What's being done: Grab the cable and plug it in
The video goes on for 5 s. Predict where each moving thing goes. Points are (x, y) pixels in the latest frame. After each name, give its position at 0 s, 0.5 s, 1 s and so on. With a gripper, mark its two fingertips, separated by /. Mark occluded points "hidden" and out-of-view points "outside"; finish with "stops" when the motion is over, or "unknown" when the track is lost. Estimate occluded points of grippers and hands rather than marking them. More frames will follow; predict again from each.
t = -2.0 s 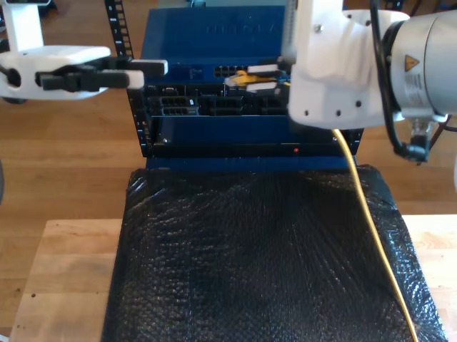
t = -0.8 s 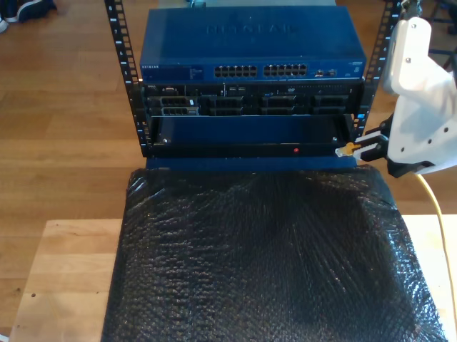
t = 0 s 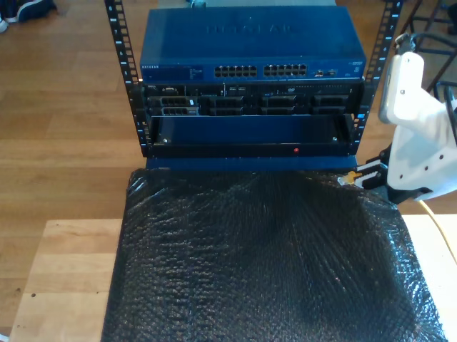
yellow ethernet cable: (416, 199) (413, 209) (413, 211) (414, 213) (414, 216) (413, 219) (414, 217) (417, 210) (431, 185) (417, 193) (420, 190)
robot's right gripper: (369, 182)/(371, 177) (370, 197)/(371, 191) (371, 200)/(372, 194) (374, 202)/(375, 196) (373, 205)/(374, 199) (373, 210)/(374, 204) (373, 210)/(374, 204) (375, 200)/(376, 195) (388, 159)/(390, 153) (378, 153)/(380, 147) (384, 161)/(386, 156)

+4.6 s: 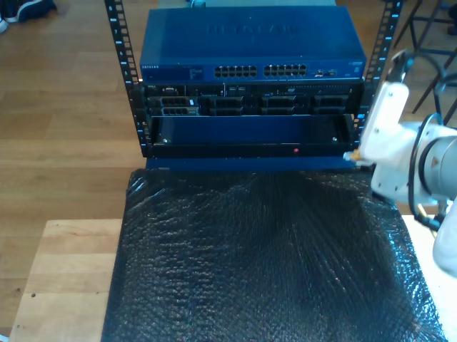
yellow ethernet cable: (413, 196) (421, 188) (429, 180) (433, 174) (425, 176) (427, 178) (428, 185) (420, 188) (406, 183) (394, 175) (383, 170)
robot's right gripper: (372, 162)/(374, 156) (390, 161)/(392, 155) (396, 144)/(399, 138) (400, 131)/(402, 125) (384, 139)/(386, 133) (392, 116)/(394, 110) (394, 136)/(396, 130) (388, 140)/(390, 134) (354, 115)/(356, 110) (337, 85)/(339, 80) (324, 83)/(325, 78)

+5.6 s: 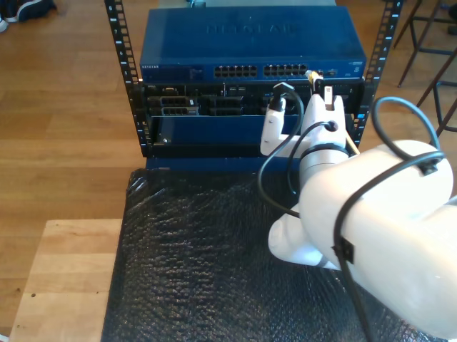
yellow ethernet cable: (371, 170) (367, 166) (364, 164) stops
robot's right gripper: (320, 89)/(321, 85) (310, 85)/(311, 82) (312, 83)/(313, 79) (315, 84)/(315, 80) (314, 83)/(315, 79) (314, 83)/(314, 80) (314, 84)/(314, 80) (312, 81)/(313, 77) (309, 81)/(309, 78) (307, 83)/(308, 79) (308, 85)/(309, 81)

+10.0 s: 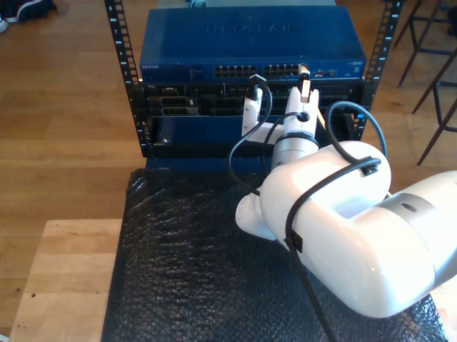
robot's right gripper: (306, 82)/(307, 78) (311, 86)/(312, 82) (307, 86)/(308, 82) (308, 83)/(309, 79) (309, 83)/(310, 79) (312, 81)/(313, 78) (311, 82)/(312, 79) (313, 77)/(313, 74) (314, 83)/(315, 79) (314, 87)/(316, 78) (319, 104)/(323, 87)

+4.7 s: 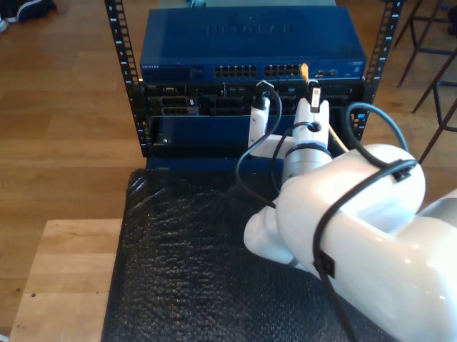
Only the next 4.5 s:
robot's right gripper: (312, 103)/(314, 90) (325, 101)/(330, 83) (364, 121)/(372, 92) (448, 141)/outside outside outside outside outside outside outside

